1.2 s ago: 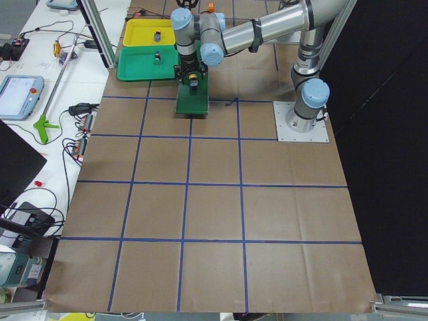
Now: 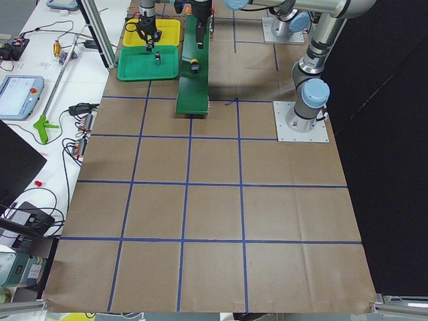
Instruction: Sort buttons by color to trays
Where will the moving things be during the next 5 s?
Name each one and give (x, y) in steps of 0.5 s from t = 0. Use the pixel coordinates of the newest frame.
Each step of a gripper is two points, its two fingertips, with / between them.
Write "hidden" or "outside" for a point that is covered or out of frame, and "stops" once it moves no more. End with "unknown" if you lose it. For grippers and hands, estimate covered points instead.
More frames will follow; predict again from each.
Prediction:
yellow-capped push button: (195, 66) (195, 60) (196, 54) (196, 48) (196, 43) (196, 37) (196, 31) (194, 24) (183, 13) (163, 14) (162, 21)
green-capped push button: (150, 46) (147, 58) (144, 59) stops
robot's right gripper: (154, 47)/(149, 46) (155, 47)/(143, 44) (169, 26)/(154, 25) (193, 19)/(178, 20) (202, 23)/(187, 25) (204, 36)/(190, 36) (202, 33)/(192, 33) (199, 25)/(193, 25) (188, 11)/(182, 10) (167, 11)/(161, 11) (166, 25)/(161, 25)

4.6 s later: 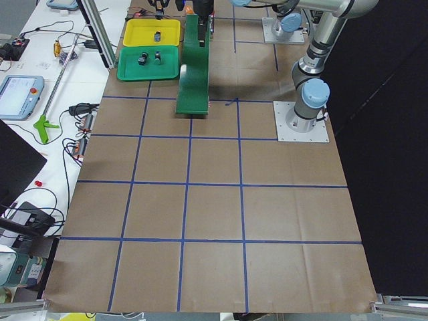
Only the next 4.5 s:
yellow-capped push button: (159, 14) (162, 22) (165, 30) (167, 34) stops
robot's right gripper: (164, 13)/(159, 13) (168, 28)/(163, 28) (171, 25)/(161, 25) (171, 7)/(157, 3) outside outside outside outside outside outside

